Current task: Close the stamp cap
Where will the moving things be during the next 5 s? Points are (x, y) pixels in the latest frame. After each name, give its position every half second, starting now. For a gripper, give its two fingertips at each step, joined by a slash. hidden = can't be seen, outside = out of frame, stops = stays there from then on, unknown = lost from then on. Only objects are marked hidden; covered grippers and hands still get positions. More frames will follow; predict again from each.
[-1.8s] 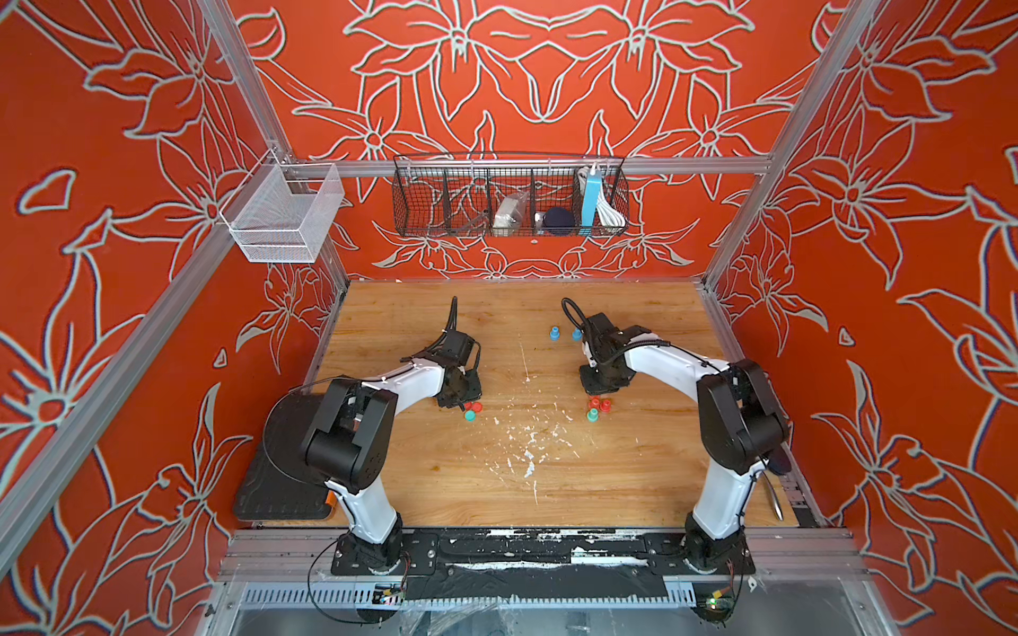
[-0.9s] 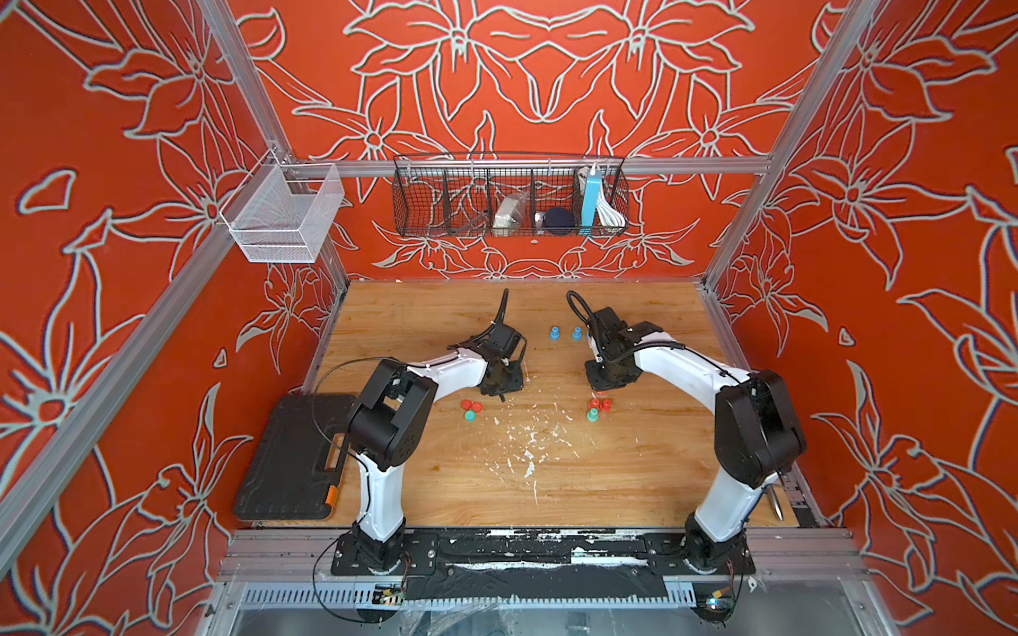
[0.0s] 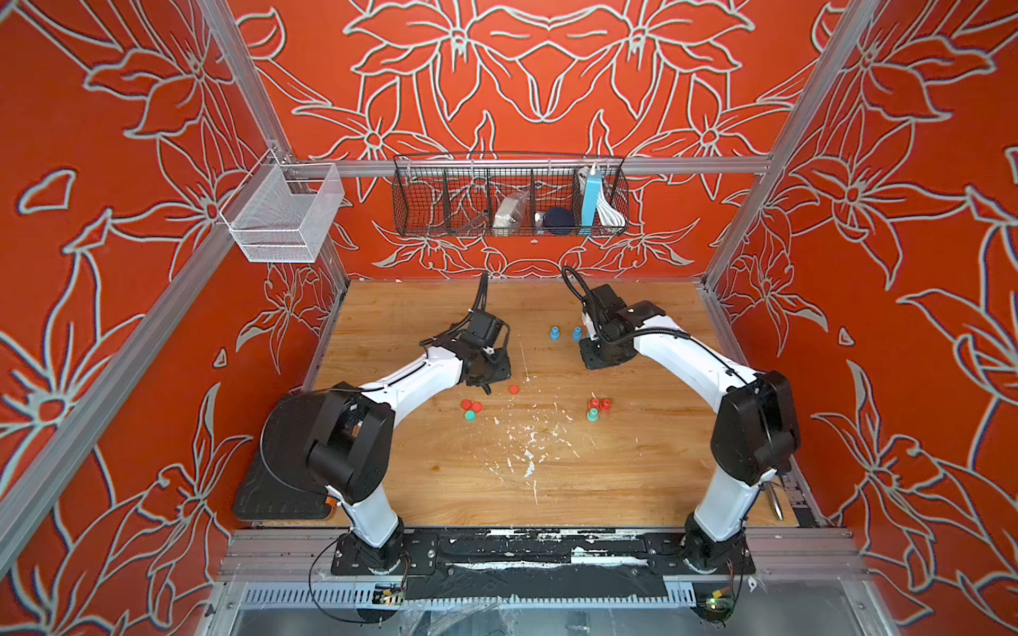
left gripper: (490, 378)/(503, 378) (495, 389)/(505, 389) (504, 391)/(513, 391) (517, 393)/(526, 393) (491, 380)/(502, 380) (479, 384)/(490, 384) (467, 388)/(479, 388) (456, 391)/(468, 391) stops
right gripper: (592, 364)/(601, 364) (578, 372)/(588, 372) (577, 376)/(587, 376) (579, 377)/(588, 377) (575, 374)/(584, 374) (558, 376)/(568, 376) (542, 379)/(551, 379) (527, 382)/(536, 382) stops

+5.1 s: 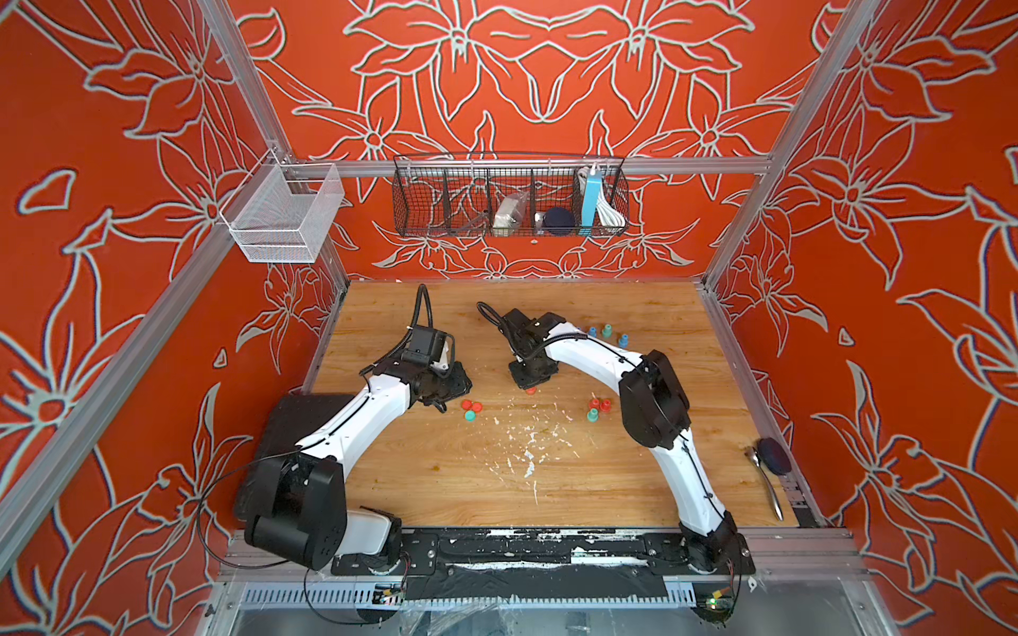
small red stamp cap: (531, 390) (546, 383) (579, 369) (602, 357) (607, 352) stops
left gripper: (453, 391)/(464, 391) (453, 391)/(464, 391) (452, 390)/(463, 390) (452, 390)/(463, 390) (452, 390)/(463, 390) (452, 390)/(463, 390) (452, 390)/(463, 390) (450, 391)/(461, 391) (442, 405)/(453, 405) (436, 414)/(447, 414) (434, 417)/(445, 417)
right gripper: (525, 385)/(534, 385) (539, 380)/(549, 380) (573, 364)/(583, 364) (597, 352)/(606, 352) (602, 347)/(612, 347) (603, 347)/(612, 347) (606, 348)/(616, 348) (606, 345)/(619, 345) (617, 364)/(630, 364) (626, 387)/(639, 387) (633, 417)/(646, 417)

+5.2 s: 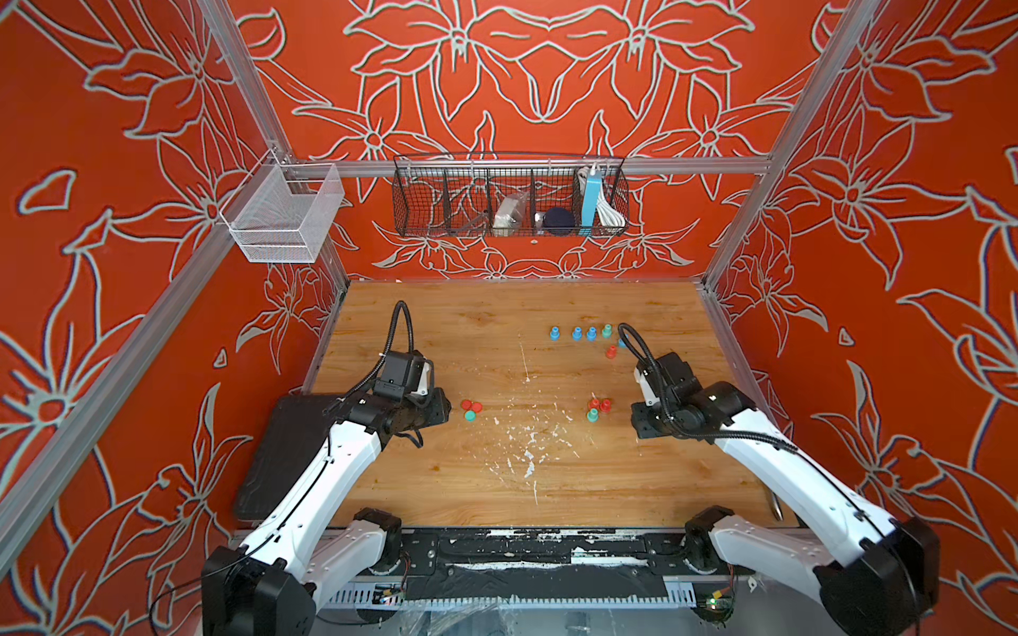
small red stamp cap: (477, 407) (477, 407) (477, 407) hidden hidden hidden hidden hidden (528, 405) stops
left gripper: (433, 418)/(444, 418) (448, 416)/(460, 416) (461, 413)/(474, 413) (467, 410)/(479, 410) (475, 407)/(486, 407) (487, 407)/(497, 407) (518, 406)/(527, 406) (523, 404)/(536, 404) (504, 399)/(517, 399) (462, 413)/(475, 413) (435, 426)/(448, 426)
right gripper: (636, 429)/(649, 429) (636, 428)/(649, 428) (636, 428)/(649, 428) (636, 427)/(649, 427) (636, 426)/(649, 426) (638, 427)/(650, 427) (638, 428)/(651, 428) (638, 428)/(651, 428) (634, 427)/(647, 427) (621, 416)/(634, 416) (609, 406)/(622, 406)

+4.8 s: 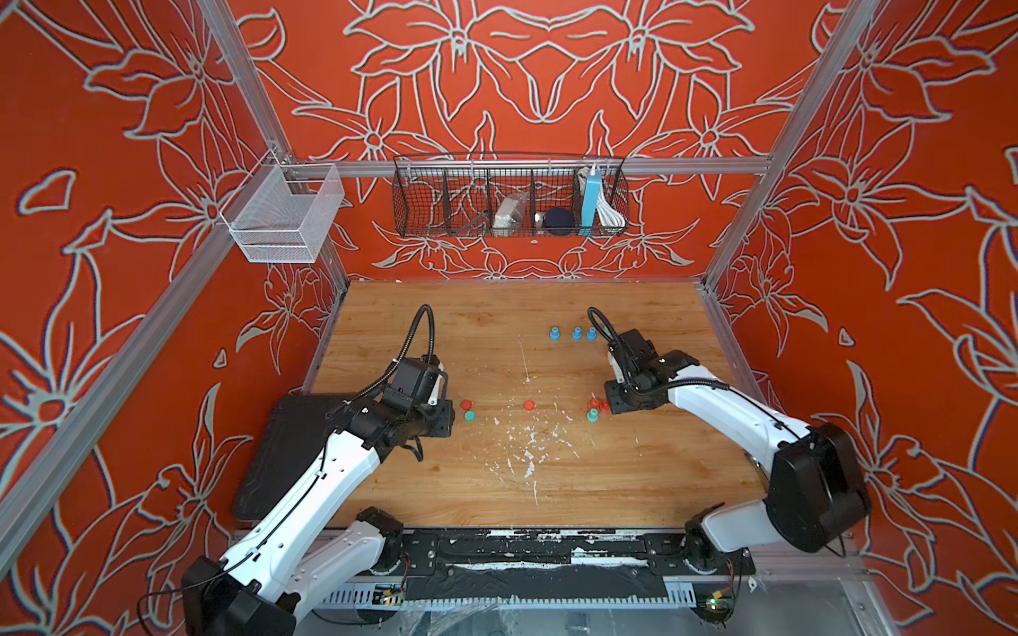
right gripper: (612, 407)/(625, 407) (605, 405)/(618, 405) (600, 402)/(613, 402) (600, 402)/(612, 402) (600, 402)/(611, 402) (601, 404)/(611, 404) (600, 401)/(610, 401) (588, 374)/(598, 374) (543, 386)/(552, 386) (532, 393)/(542, 393) (523, 399)/(533, 399)

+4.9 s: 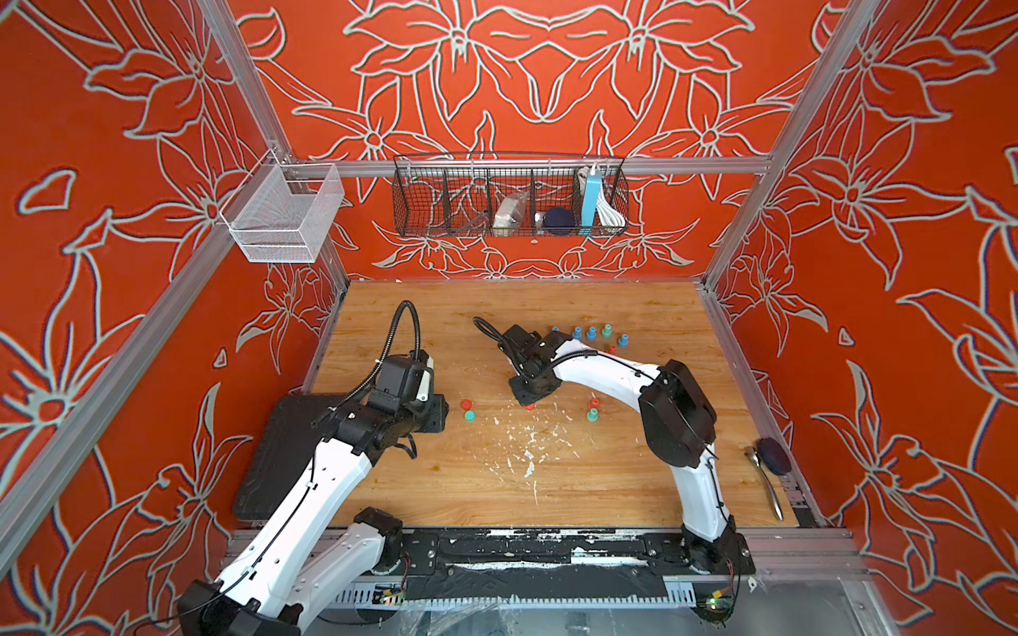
right gripper: (523, 399)/(533, 399) (523, 401)/(533, 401) (523, 402)/(533, 402) (523, 402)/(533, 402) (524, 404)/(533, 404) (524, 405)/(534, 405) (527, 403)/(537, 403) (542, 389)/(551, 389) (562, 373)/(572, 373) (583, 356)/(592, 356) (590, 352)/(599, 352)

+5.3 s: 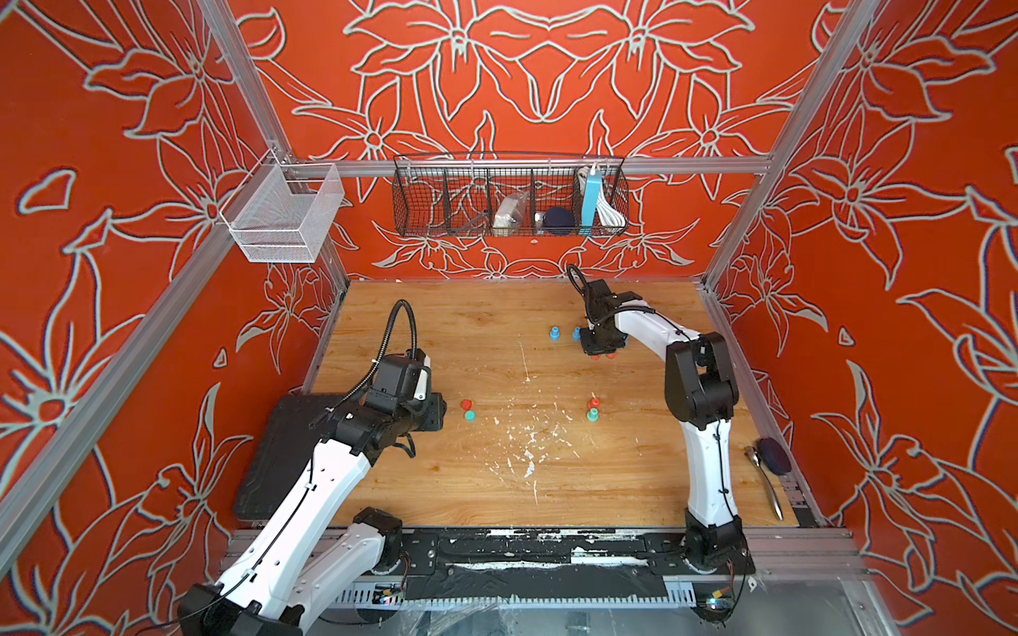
left gripper: (428, 421)/(441, 421) (428, 421)/(441, 421) (428, 421)/(441, 421) (428, 420)/(441, 420) (439, 415)/(452, 415) (461, 405)/(474, 405) (464, 404)/(477, 404) (464, 404)/(476, 404) (467, 405)/(476, 405) (473, 403)/(482, 403) (503, 404)/(513, 404)
right gripper: (592, 351)/(601, 351) (592, 353)/(603, 353) (597, 357)/(609, 357) (603, 361)/(616, 361) (635, 413)/(647, 413) (641, 426)/(654, 426) stops

